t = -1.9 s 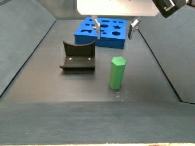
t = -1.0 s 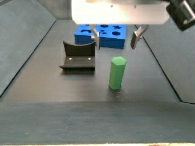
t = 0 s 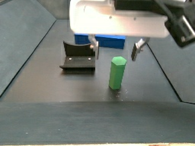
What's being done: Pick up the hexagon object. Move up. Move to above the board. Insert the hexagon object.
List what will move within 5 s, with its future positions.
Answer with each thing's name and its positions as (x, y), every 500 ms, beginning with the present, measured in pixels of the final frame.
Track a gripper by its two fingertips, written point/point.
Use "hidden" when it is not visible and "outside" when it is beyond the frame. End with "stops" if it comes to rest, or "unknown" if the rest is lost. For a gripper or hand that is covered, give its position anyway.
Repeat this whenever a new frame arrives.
green hexagonal peg: (117, 73) (117, 73) (117, 73) (117, 73) (117, 73) (117, 73) (117, 73) (121, 73) (122, 73) (124, 73) (125, 71)
gripper: (100, 59)/(131, 60) (99, 60)/(128, 61) (101, 64)/(130, 64) (99, 72)/(128, 73) (103, 72)/(130, 73) (106, 74)/(133, 75) (108, 78)/(134, 77) (109, 80)/(136, 79) (116, 78)/(128, 77) (118, 77)/(130, 77) (118, 75)/(130, 75)

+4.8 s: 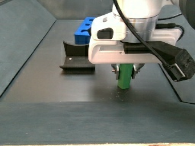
green hexagonal peg: (126, 73) (125, 70) (125, 67) (124, 64) (125, 62) (124, 60) stops
gripper: (119, 77)/(131, 77) (118, 72)/(130, 72) (118, 71)/(130, 71) (118, 68)/(131, 68) (118, 66)/(131, 65) stops

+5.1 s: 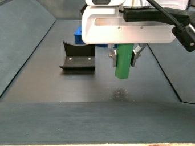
green hexagonal peg: (124, 60) (124, 60) (121, 39) (115, 15) hidden hidden hidden hidden hidden hidden hidden
gripper: (117, 65)/(130, 65) (117, 65)/(130, 65) (113, 50)/(127, 49) (107, 19)/(119, 19) outside outside outside outside outside outside outside

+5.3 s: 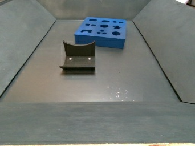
green hexagonal peg: hidden hidden hidden (107, 0) (107, 0) (108, 0) (109, 0) (109, 1) (112, 4) (116, 5) (116, 6)
gripper: outside outside outside outside outside outside outside (104, 1)/(113, 1) (107, 6)/(117, 7) (111, 9)/(120, 9) (112, 9)/(120, 9)

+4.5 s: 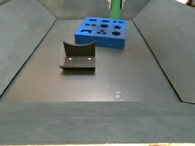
green hexagonal peg: (116, 5) (116, 6) (116, 6) (114, 11) (117, 10) (120, 14) (120, 12) (119, 12) (118, 12) (119, 13) (120, 15)
gripper: (111, 9)/(120, 9) (112, 9)/(120, 9) (111, 10)/(120, 10) (109, 14)/(118, 14) (112, 14)/(121, 14) (115, 18)/(123, 18) (115, 16)/(123, 15) (114, 17)/(122, 17) (113, 15)/(121, 16) (114, 18)/(123, 18) (115, 21)/(124, 20)

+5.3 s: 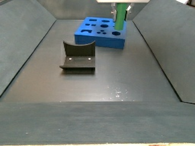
green hexagonal peg: (120, 16) (122, 17) (123, 17) (123, 17) (122, 17) (119, 15) (117, 13) (116, 11) (117, 11) (117, 12) (118, 13)
gripper: (116, 21)/(124, 21) (117, 22)/(125, 22) (118, 22)/(126, 22) (118, 22)/(126, 22) (119, 22)/(127, 22) (112, 19)/(120, 20) (112, 15)/(120, 16) (111, 15)/(119, 16) (112, 16)/(120, 17) (112, 16)/(120, 17) (113, 17)/(121, 18)

